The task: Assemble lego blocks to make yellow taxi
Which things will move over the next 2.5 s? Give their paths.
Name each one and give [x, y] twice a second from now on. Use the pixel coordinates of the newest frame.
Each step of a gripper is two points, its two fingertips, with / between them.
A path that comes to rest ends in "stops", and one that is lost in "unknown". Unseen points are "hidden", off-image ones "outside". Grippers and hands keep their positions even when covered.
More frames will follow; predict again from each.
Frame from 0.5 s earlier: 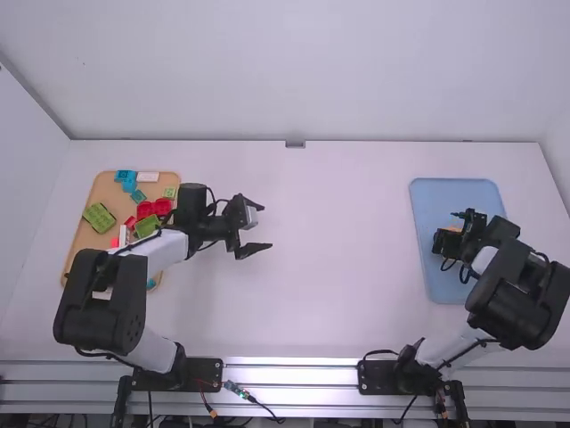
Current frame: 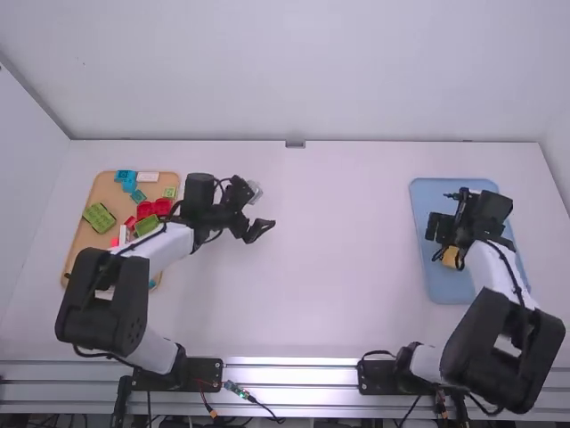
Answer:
robot's left gripper: [255, 198]/[273, 224] [241, 185]/[273, 197] [208, 174]/[238, 179] [181, 182]/[202, 183] [186, 222]/[193, 222] [191, 255]/[191, 255]
robot's right gripper: [432, 224]/[470, 230] [371, 217]/[409, 209] [387, 207]/[421, 206] [398, 213]/[419, 214] [399, 249]/[406, 249] [402, 252]/[402, 252]

